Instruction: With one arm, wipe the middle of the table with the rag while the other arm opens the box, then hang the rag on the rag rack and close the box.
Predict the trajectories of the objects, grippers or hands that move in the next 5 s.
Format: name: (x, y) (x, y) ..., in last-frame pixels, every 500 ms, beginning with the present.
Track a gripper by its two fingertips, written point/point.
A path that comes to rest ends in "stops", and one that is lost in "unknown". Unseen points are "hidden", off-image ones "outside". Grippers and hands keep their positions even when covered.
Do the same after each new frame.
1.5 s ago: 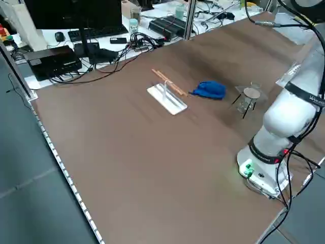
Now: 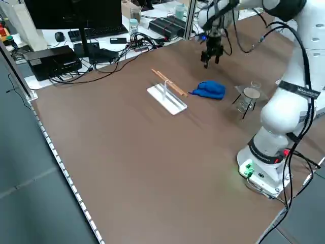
blue rag: (210, 90) (206, 86) (202, 82) (199, 78) (191, 78) (191, 76) (197, 74) (205, 70) (216, 67) (217, 68) (210, 70)
robot's left gripper: (216, 63)/(206, 68) (214, 85)/(207, 89) (210, 85)/(209, 85) (197, 69)/(196, 70) (187, 72)/(186, 73) (188, 71)/(187, 72) (198, 69)/(197, 69) (210, 66)/(209, 66) (221, 63)/(220, 64) (220, 62)/(219, 63) (205, 68)/(204, 68)
robot's right gripper: (292, 4)/(291, 4) (283, 19)/(283, 19) (282, 28)/(282, 28) (285, 27)/(285, 27) (287, 27)/(287, 27) (289, 26)/(289, 26) (290, 26)/(290, 26) (291, 25)/(291, 25) (292, 23)/(292, 23) (298, 19)/(298, 19) (306, 17)/(306, 17)

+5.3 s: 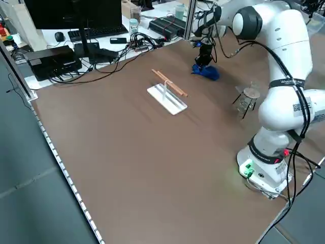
blue rag: (206, 72) (200, 72) (193, 73) (185, 70) (174, 65) (168, 65) (168, 72) (168, 79) stops
robot's left gripper: (201, 71)/(200, 71) (192, 80)/(191, 80) (188, 76)/(187, 76) (181, 54)/(180, 54) (170, 50)/(168, 50) (164, 60)/(163, 60) (165, 69)/(164, 69) (166, 71)/(162, 71) (165, 72)/(160, 72) (168, 69)/(156, 69) (167, 60)/(154, 59)
robot's right gripper: (310, 18)/(310, 18) (313, 18)/(313, 18) (308, 17)/(308, 17) (294, 10)/(293, 11) (293, 2)/(287, 2) outside outside outside stops

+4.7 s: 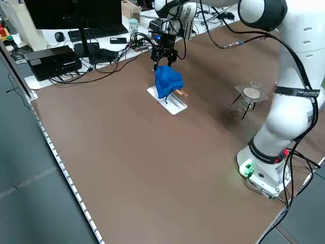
robot's left gripper: (168, 69)/(156, 68) (169, 47)/(156, 47) (183, 5)/(169, 8) outside (197, 0)/(183, 6) (196, 5)/(181, 9) (196, 4)/(181, 8) (201, 3)/(186, 7) (199, 5)/(184, 9) stops
robot's right gripper: outside outside outside outside outside outside outside outside outside outside/(324, 4) outside

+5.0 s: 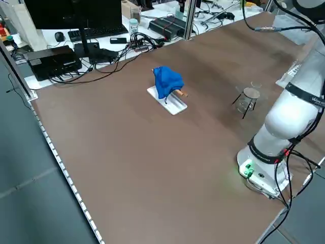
robot's right gripper: outside (318, 23)/(318, 23) (311, 21)/(311, 21) (305, 16)/(305, 16) (291, 15)/(291, 15) (290, 16)/(290, 16) (288, 18)/(288, 18) (289, 11)/(289, 11) outside outside outside

